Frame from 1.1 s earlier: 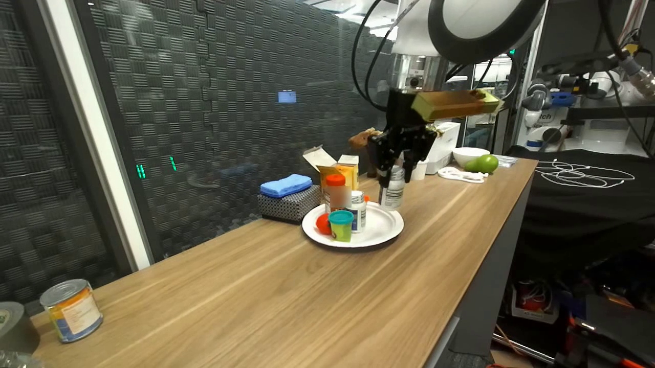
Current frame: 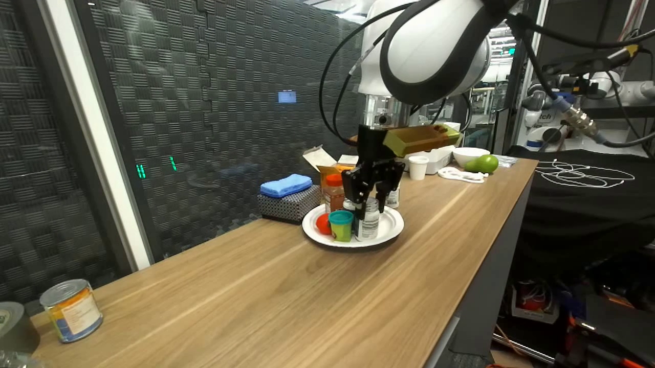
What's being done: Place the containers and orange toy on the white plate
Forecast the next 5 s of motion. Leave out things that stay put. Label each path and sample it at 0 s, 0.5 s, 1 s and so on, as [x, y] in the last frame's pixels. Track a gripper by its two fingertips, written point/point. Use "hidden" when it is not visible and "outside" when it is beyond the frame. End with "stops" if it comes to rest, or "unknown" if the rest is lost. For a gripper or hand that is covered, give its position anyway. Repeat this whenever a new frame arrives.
clear bottle with white cap: [391, 189] [391, 189] [391, 189] [391, 189] [391, 189] [392, 189] [392, 184] [392, 178] [387, 186] [381, 194] [376, 202]
gripper: [377, 212]/[361, 218] [384, 196]/[356, 206] [412, 163]/[379, 171] [421, 162]/[388, 170] [414, 167]/[381, 171] [405, 174]/[385, 176] [398, 174]/[387, 175] [398, 163]/[386, 165] [391, 168]/[378, 170] [385, 182]/[373, 183] [382, 189]/[367, 191]

